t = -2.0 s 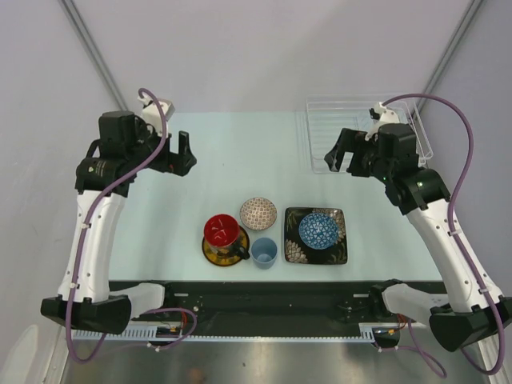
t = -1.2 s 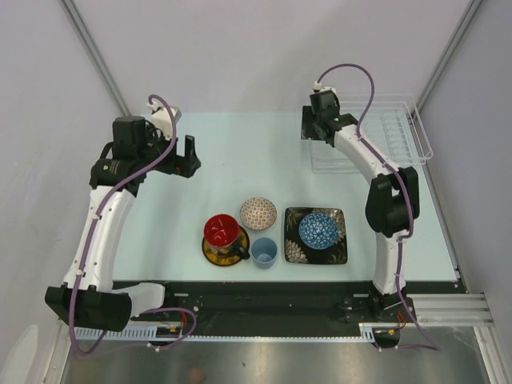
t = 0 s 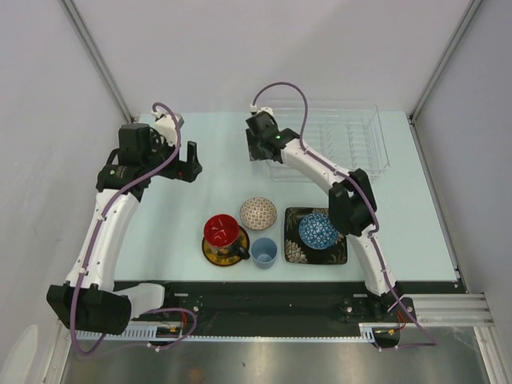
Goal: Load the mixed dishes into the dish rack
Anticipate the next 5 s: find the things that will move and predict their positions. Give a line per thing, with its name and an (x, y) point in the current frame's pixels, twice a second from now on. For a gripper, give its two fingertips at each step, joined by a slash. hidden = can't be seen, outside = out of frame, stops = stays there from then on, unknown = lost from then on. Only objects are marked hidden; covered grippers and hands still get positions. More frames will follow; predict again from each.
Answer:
clear wire dish rack: (326, 141) (293, 146) (293, 146) (293, 146) (293, 146) (289, 151) (286, 154) stops
robot's left gripper: (174, 160)/(201, 168) (170, 159)/(197, 166) (198, 152)/(221, 155) (209, 143)/(233, 147) (211, 149)/(234, 155) (210, 159)/(233, 167) (205, 163)/(228, 172) (204, 152)/(228, 160) stops
robot's right gripper: (255, 156)/(268, 153) (219, 161)/(237, 157) (324, 109)/(347, 114) (343, 148)/(363, 152) (344, 158)/(363, 163) (343, 165)/(361, 170) (340, 165)/(365, 173) (286, 173)/(313, 173) (263, 203)/(284, 203) (262, 215)/(281, 215) (268, 219)/(275, 219)

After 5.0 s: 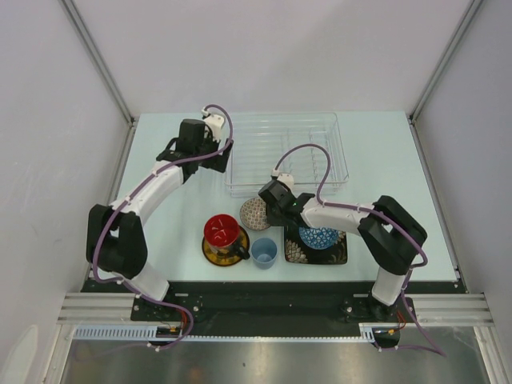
brown patterned bowl: (258, 214) (264, 214) (292, 180) (320, 146) (334, 131) (327, 137) (324, 140) (324, 140) hidden (324, 140) (324, 140)
robot's right gripper: (268, 219)/(275, 219) (281, 213)/(282, 213) (324, 149)/(324, 149) (338, 130)/(338, 130) (346, 123)/(346, 123) (334, 128)/(334, 128) (328, 138)/(335, 134) (322, 139)/(338, 131) (327, 196)/(351, 199) (323, 234)/(345, 240) (324, 229)/(342, 235)

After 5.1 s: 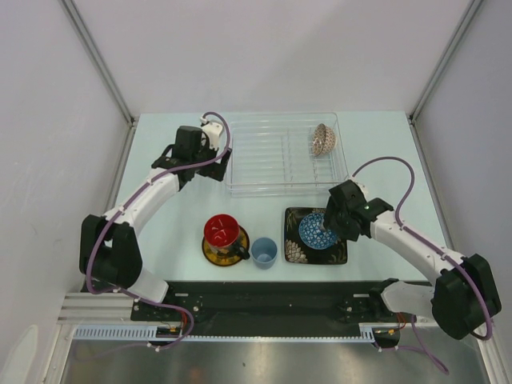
blue patterned bowl: (318, 230) (315, 230) (318, 224) hidden hidden hidden (328, 170) stops
robot's left gripper: (200, 160)/(225, 170) (199, 159)/(224, 169) (198, 157)/(223, 168) (198, 157)/(223, 168) (198, 158)/(223, 168) (198, 157)/(222, 167) (197, 157)/(222, 167) (197, 156)/(222, 167) (198, 139)/(223, 152) (262, 170)/(276, 196) (268, 192)/(273, 220)
robot's right gripper: (323, 229)/(341, 235) (327, 234)/(331, 235) (335, 213)/(335, 213) (350, 140)/(350, 140) (351, 151)/(351, 151) (343, 162)/(343, 162) (339, 167)/(343, 166) (329, 174)/(351, 167) (340, 192)/(371, 199) (330, 242)/(355, 256) (334, 234)/(353, 251)

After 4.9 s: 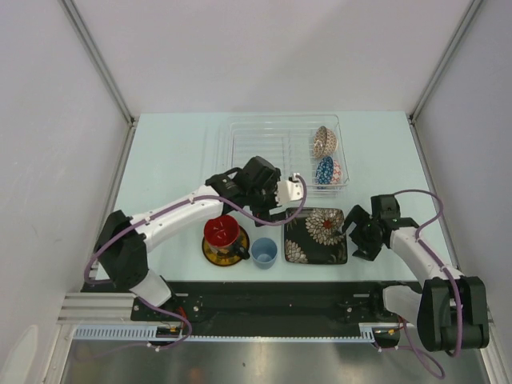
black floral square plate: (315, 236) (315, 236) (316, 236) (317, 235) (315, 233) (314, 231) (314, 228) (321, 229) (314, 167) (304, 135) (293, 111)
robot's left gripper: (267, 191)/(273, 218) (274, 200)/(277, 227) (277, 209)/(278, 236) (285, 213)/(285, 239) (285, 214)/(283, 240) (286, 214)/(285, 239) (294, 205)/(294, 231) (285, 137)/(298, 164) (211, 115)/(235, 127) (212, 136)/(234, 146) (211, 146)/(232, 152)
robot's right gripper: (333, 235)/(353, 252) (331, 224)/(347, 241) (329, 222)/(345, 239) (329, 223)/(344, 239) (325, 221)/(339, 234) (324, 230)/(328, 235) (326, 232)/(329, 235) (336, 230)/(338, 231) (331, 167)/(334, 166) (297, 111)/(299, 108) (296, 106)/(296, 103)

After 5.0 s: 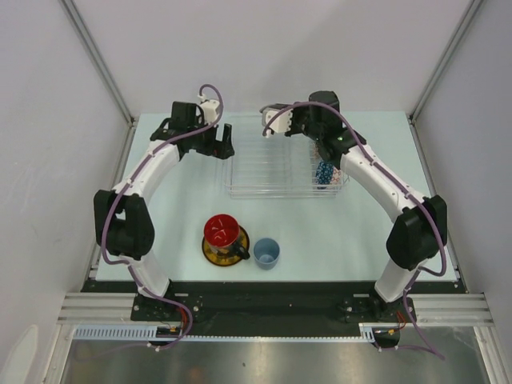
black floral square plate: (293, 111) (292, 121) (291, 125) (294, 120) (301, 114) (307, 121) (303, 126) stops
robot's left gripper: (211, 146)/(233, 153) (209, 146)/(231, 152) (209, 148)/(231, 154) (210, 149)/(231, 154) (210, 149)/(231, 154) (210, 149)/(231, 154) (210, 149)/(232, 154) (210, 149)/(232, 154) (210, 149)/(231, 155) (204, 144)/(227, 152) (180, 160)/(205, 170)
robot's right gripper: (296, 106)/(296, 103) (296, 117)/(296, 114) (295, 119)/(295, 117) (299, 113)/(299, 111) (304, 108)/(304, 105) (310, 118)/(310, 115) (305, 122)/(305, 119) (299, 135)/(304, 114) (302, 125)/(313, 101) (295, 127)/(323, 107) (260, 191)/(286, 176)

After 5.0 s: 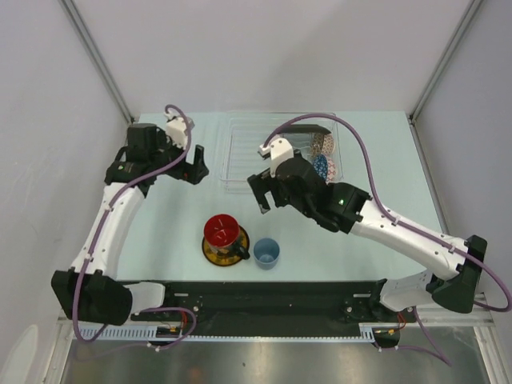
black mug with red interior: (223, 235) (223, 235) (223, 235) (223, 235) (223, 235) (223, 236) (235, 200) (257, 134) (242, 132) (227, 137) (227, 125)
robot's left gripper: (183, 161)/(208, 171) (170, 171)/(194, 176) (164, 175)/(189, 179) (163, 175)/(188, 178) (162, 175)/(186, 179) (160, 175)/(185, 179) (157, 169)/(182, 172) (167, 146)/(186, 145) (195, 150)/(200, 146) (215, 158)/(222, 156) (215, 164)/(224, 164)
robot's right gripper: (258, 192)/(285, 176) (239, 218)/(256, 198) (218, 247)/(227, 222) (217, 267)/(221, 243) (216, 261)/(221, 243) (218, 251)/(218, 248) (215, 239)/(216, 236) (247, 137)/(249, 135) (249, 112)/(249, 112) (224, 132)/(224, 132) (224, 120)/(224, 120)

